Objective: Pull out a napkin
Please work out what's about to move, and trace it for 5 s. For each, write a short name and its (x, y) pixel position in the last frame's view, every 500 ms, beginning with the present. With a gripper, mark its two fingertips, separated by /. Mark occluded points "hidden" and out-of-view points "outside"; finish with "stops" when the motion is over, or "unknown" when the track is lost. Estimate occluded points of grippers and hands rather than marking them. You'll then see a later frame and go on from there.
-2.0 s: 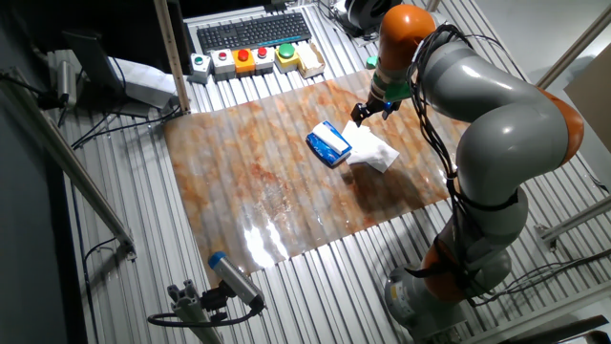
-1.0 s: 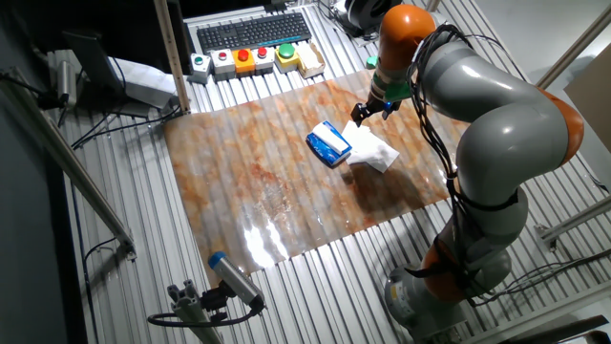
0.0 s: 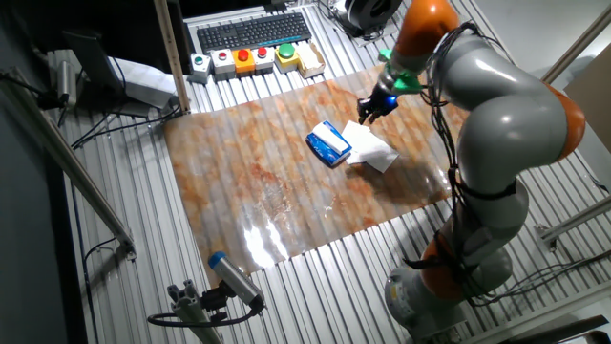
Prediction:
gripper: (359, 122)/(369, 122) (354, 119)/(356, 119) (344, 120)/(351, 120) (343, 124)/(351, 123) (342, 125)/(350, 124) (340, 124)/(349, 124) (338, 124)/(352, 123) (336, 124)/(350, 124) (328, 129)/(342, 129) (324, 134)/(337, 134) (323, 137)/(336, 137)

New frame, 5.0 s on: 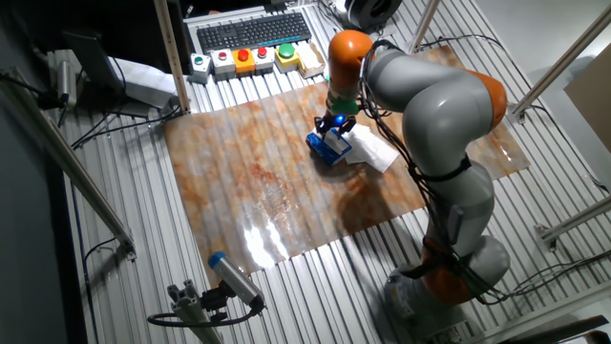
white napkin: (330, 139) (330, 139) (331, 140) (332, 139) (334, 137) (345, 133) (359, 133) (368, 133) (364, 145) stops
gripper: (323, 137)/(336, 137) (322, 140)/(335, 139) (323, 140)/(333, 140) (327, 140)/(328, 140) (331, 136)/(331, 136) (341, 128)/(341, 128) (356, 117)/(356, 117) (369, 111)/(370, 111) (364, 112)/(368, 111) (361, 112)/(361, 112) (357, 115)/(357, 115)

